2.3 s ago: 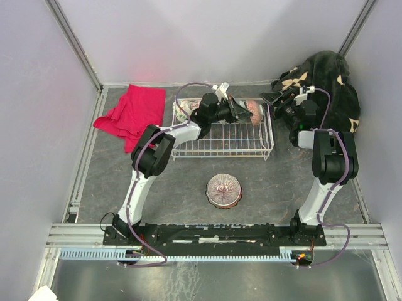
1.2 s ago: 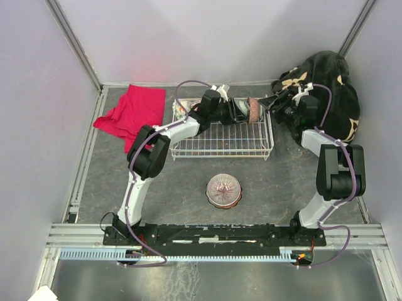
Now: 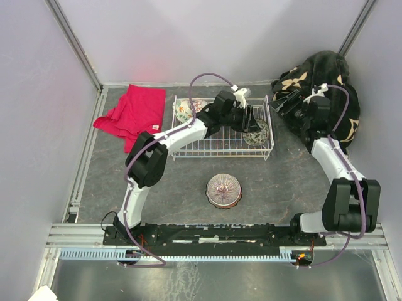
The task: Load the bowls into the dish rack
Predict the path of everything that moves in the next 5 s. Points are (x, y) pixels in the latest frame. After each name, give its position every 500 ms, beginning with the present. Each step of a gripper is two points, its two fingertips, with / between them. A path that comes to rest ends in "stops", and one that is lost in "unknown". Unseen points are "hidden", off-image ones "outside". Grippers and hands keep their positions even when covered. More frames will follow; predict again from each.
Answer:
red patterned bowl: (256, 132) (260, 130) (259, 130) (258, 130) (257, 130) (257, 131) (258, 128) (258, 110) (260, 110) stops
robot's left gripper: (253, 128)/(260, 130) (255, 137)/(262, 140) (262, 132)/(270, 137) (257, 136)/(266, 141) (259, 137)/(263, 139) (264, 135)/(264, 135) (262, 134)/(262, 134) (259, 109)/(259, 109) (259, 107)/(259, 107) (259, 113)/(259, 113) (259, 109)/(259, 109)
robot's right gripper: (270, 103)/(278, 113) (273, 108)/(282, 118) (275, 112)/(285, 122) (278, 113)/(287, 124) (277, 114)/(286, 124) (277, 113)/(286, 123) (277, 113)/(286, 123) (277, 114)/(285, 125) (278, 112)/(287, 122) (274, 110)/(283, 120) (273, 110)/(282, 120)

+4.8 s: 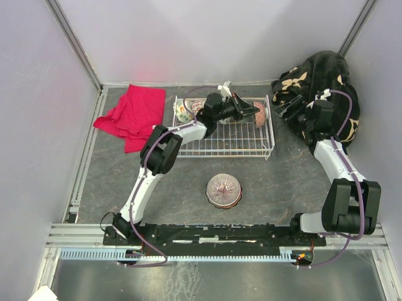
robot's left gripper: (260, 111)/(260, 111) (259, 108)/(259, 108) (258, 108)/(258, 108) (257, 107)/(258, 106) (257, 107)/(259, 105) (256, 108)/(258, 106) (253, 110)/(255, 109) (251, 110)/(254, 108) (248, 108)/(252, 107) (246, 110)/(250, 109) (243, 103)/(248, 102)
robot's right gripper: (274, 110)/(283, 120) (272, 109)/(281, 119) (270, 108)/(279, 118) (268, 108)/(278, 118) stops

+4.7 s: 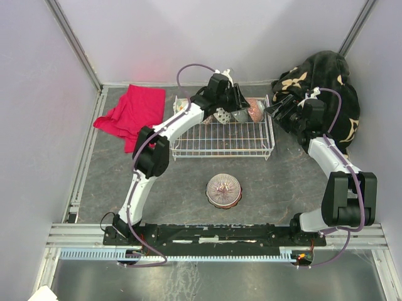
robot's left gripper: (245, 108)/(249, 106) (238, 103)/(245, 102) (209, 120)/(227, 123) (203, 141)/(223, 148) (200, 139)/(220, 145) (200, 139)/(220, 144) (207, 144)/(227, 152) (208, 162)/(224, 171) (203, 177)/(205, 179) (206, 183)/(207, 184) (203, 184)/(210, 189)
robot's right gripper: (265, 110)/(274, 119) (266, 109)/(276, 119) (267, 119)/(281, 128) (270, 130)/(285, 137) (270, 134)/(285, 143) (270, 135)/(285, 144) (270, 135)/(284, 145) (269, 135)/(283, 145) stops

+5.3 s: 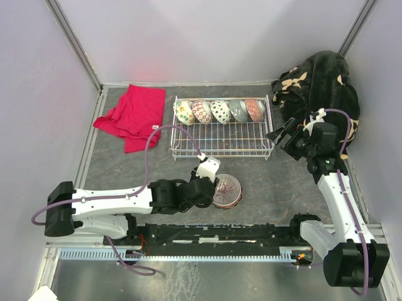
purple striped bowl: (225, 189) (225, 189) (225, 190) (224, 190) (222, 190) (221, 187) (206, 179) (183, 182) (184, 189) stops
robot's left gripper: (205, 185)/(214, 190) (208, 184)/(213, 187) (210, 183)/(210, 183) (211, 181)/(211, 181) (211, 180)/(211, 180) (210, 179)/(210, 179) (189, 170)/(189, 170) (166, 177)/(166, 177) (171, 185)/(171, 185) (170, 187)/(174, 187) (179, 190)/(190, 192)

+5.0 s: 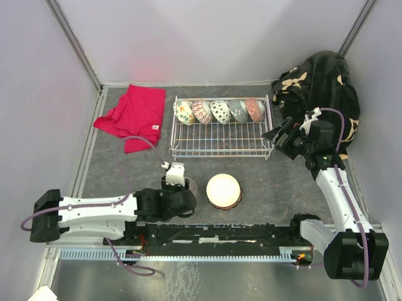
purple striped bowl: (184, 190) (183, 191) (183, 191) (183, 191) (183, 192) (183, 192) (183, 192) (183, 191) (186, 189) (190, 185) (196, 175)
robot's left gripper: (176, 189)/(187, 190) (187, 194)/(198, 198) (194, 196)/(198, 198) (197, 196)/(197, 196) (197, 194)/(197, 194) (197, 195)/(198, 195) (197, 195)/(199, 196) (198, 195)/(199, 195) (196, 193)/(196, 193) (195, 186)/(195, 186) (201, 177)/(201, 177)

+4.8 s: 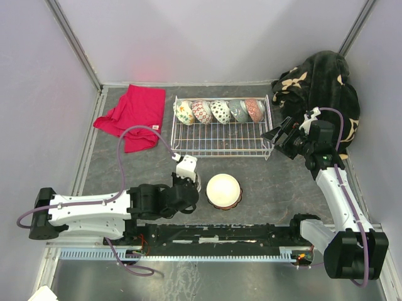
purple striped bowl: (193, 182) (202, 158) (211, 133) (206, 132) (201, 134) (198, 135) (197, 136) (198, 136) (192, 136) stops
robot's left gripper: (197, 182)/(197, 182) (212, 150)/(212, 150) (214, 130)/(214, 130) (208, 130)/(208, 130) (203, 132)/(203, 132) (200, 133)/(200, 133) (198, 134)/(198, 134) (202, 132)/(202, 132) (199, 132)/(199, 132) (194, 134)/(194, 134) (194, 134)/(194, 134)
robot's right gripper: (262, 135)/(274, 145) (262, 135)/(274, 145) (262, 135)/(274, 145) (263, 136)/(275, 145) (263, 140)/(275, 146) (265, 142)/(275, 146) (266, 142)/(276, 146) (266, 142)/(276, 146) (266, 142)/(276, 146) (264, 141)/(274, 144) (236, 136)/(245, 138)

